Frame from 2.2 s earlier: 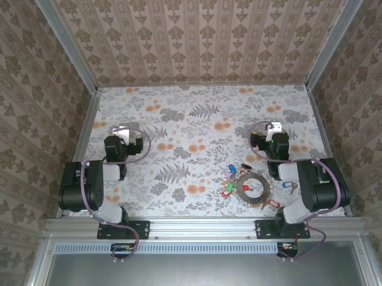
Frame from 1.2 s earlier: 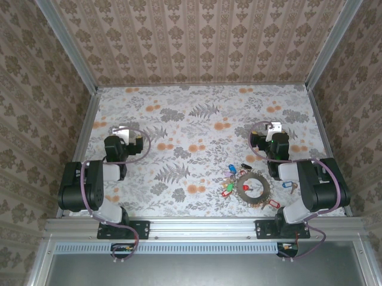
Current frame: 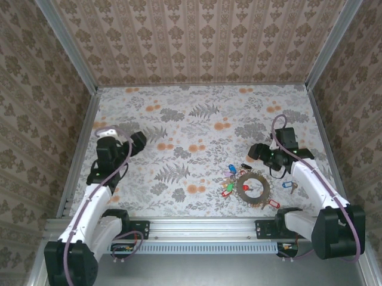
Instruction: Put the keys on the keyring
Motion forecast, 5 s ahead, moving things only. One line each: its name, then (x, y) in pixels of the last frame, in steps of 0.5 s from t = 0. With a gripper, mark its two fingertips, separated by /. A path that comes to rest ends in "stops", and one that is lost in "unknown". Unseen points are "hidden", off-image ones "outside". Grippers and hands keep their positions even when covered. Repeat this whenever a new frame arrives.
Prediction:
metal keyring disc with tagged keys: (253, 188) (253, 188) (248, 185) (228, 169) (222, 165) (221, 165) (216, 167) (211, 168) stops
robot's left gripper: (123, 143)/(140, 134) (147, 148)/(166, 144) (144, 148)/(164, 145) (147, 143)/(167, 141) (153, 137)/(172, 133) (140, 144)/(160, 137) (148, 139)/(168, 132) (154, 149)/(171, 144) (183, 170)/(196, 169) (190, 173)/(199, 171) (193, 165)/(196, 164)
robot's right gripper: (251, 154)/(264, 161) (239, 173)/(251, 179) (228, 179)/(239, 184) (206, 161)/(216, 167) (216, 145)/(227, 151) (219, 168)/(230, 172) (211, 173)/(222, 178) (207, 169)/(218, 172) (226, 161)/(234, 163) (220, 161)/(227, 163) (218, 161)/(223, 163)

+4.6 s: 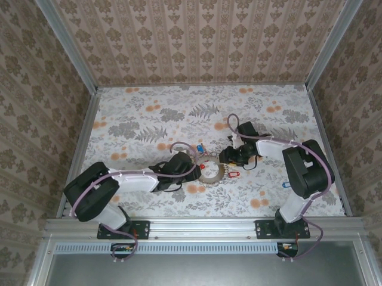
metal keyring disc with tagged keys: (209, 169) (211, 167) (212, 150) (213, 134) (214, 120) (213, 116) (212, 110) (210, 107) (208, 112) (207, 114) (205, 115)
robot's left gripper: (190, 172)/(198, 171) (194, 164)/(197, 163) (188, 162)/(195, 160) (173, 147)/(188, 139) (191, 124)/(199, 115) (203, 117)/(205, 114) (198, 109)/(198, 108) (199, 104)/(200, 105) (198, 108)/(199, 108) (188, 110)/(188, 110) (194, 109)/(194, 109)
robot's right gripper: (220, 162)/(227, 163) (218, 160)/(223, 162) (220, 157)/(221, 157) (226, 131)/(226, 132) (227, 116)/(228, 117) (224, 113)/(225, 114) (232, 110)/(237, 115) (238, 127)/(243, 123) (225, 142)/(227, 138) (229, 134)/(235, 129) (225, 140)/(230, 135)

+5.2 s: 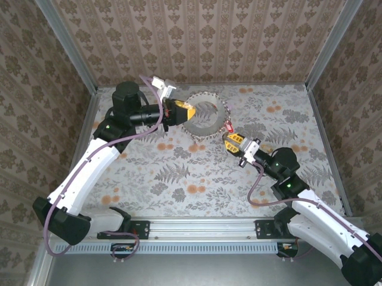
metal keyring disc with tagged keys: (205, 115) (206, 117) (208, 119) (209, 120) (208, 122) (209, 122) (210, 121) (211, 120) (212, 120) stops
robot's left gripper: (194, 109)/(194, 110) (195, 112)/(195, 112) (199, 114)/(200, 115) (199, 116)/(200, 116) (199, 116)/(199, 117) (200, 116)/(200, 116) (201, 115)/(201, 115) (201, 115)/(202, 115) stops
robot's right gripper: (225, 141)/(228, 136) (222, 141)/(224, 137) (220, 144)/(223, 138) (221, 143)/(225, 136) (222, 145)/(224, 140) (219, 148)/(221, 143) (219, 143)/(222, 138) (220, 141)/(222, 139) (223, 140)/(223, 139) (226, 139)/(227, 139) (227, 141)/(228, 139)

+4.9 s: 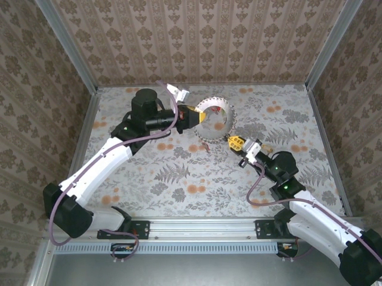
robot's right gripper: (228, 139)/(229, 138) (225, 146)/(227, 142) (228, 149)/(230, 144) (225, 149)/(228, 144) (219, 149)/(221, 144) (216, 147)/(218, 143) (217, 145)/(220, 140) (217, 145)/(220, 140) (217, 144)/(221, 139) (216, 142)/(219, 137) (218, 136)/(222, 132)

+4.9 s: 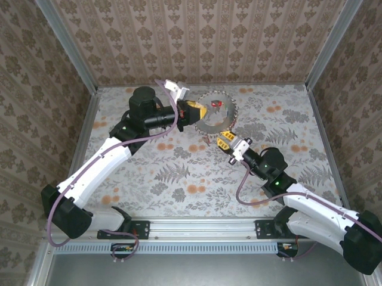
metal keyring disc with tagged keys: (215, 113) (215, 112) (215, 111) (215, 111) (212, 112) (208, 120) (207, 130) (207, 142) (207, 156) (206, 168) (206, 165)
robot's left gripper: (205, 109)/(206, 109) (205, 107)/(205, 107) (205, 107)/(206, 107) (205, 107)/(206, 107) (202, 108)/(203, 108) (191, 120)/(195, 119) (189, 132)/(195, 130) (183, 143)/(191, 140) (185, 132)/(192, 136) (190, 130)/(197, 137) (199, 137)/(202, 143)
robot's right gripper: (218, 137)/(221, 133) (221, 133)/(225, 130) (221, 132)/(224, 129) (222, 130)/(223, 129) (223, 130)/(223, 129) (224, 130)/(224, 130) (220, 135)/(220, 135) (218, 137)/(218, 137) (211, 148)/(211, 147) (210, 152)/(210, 152) (210, 151)/(210, 151)

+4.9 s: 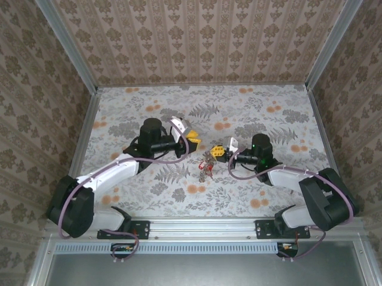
metal keyring disc with tagged keys: (206, 165) (206, 165) (207, 164) (208, 164) (209, 164) (210, 164) (210, 163) (209, 161) (208, 159) stops
robot's left gripper: (197, 136)/(200, 141) (203, 141)/(204, 148) (207, 148)/(207, 154) (207, 151)/(207, 151) (207, 150)/(207, 150) (207, 153)/(207, 153) (207, 153)/(207, 153) (207, 153)/(207, 153) (197, 146)/(198, 152) (201, 141)/(203, 146) (204, 141)/(206, 146)
robot's right gripper: (211, 152)/(211, 152) (209, 151)/(209, 150) (209, 150)/(209, 150) (209, 151)/(209, 149) (216, 153)/(217, 147) (215, 152)/(216, 147) (212, 154)/(212, 148) (210, 153)/(210, 149) (211, 150)/(211, 149) (210, 145)/(210, 144) (209, 144)/(209, 144)

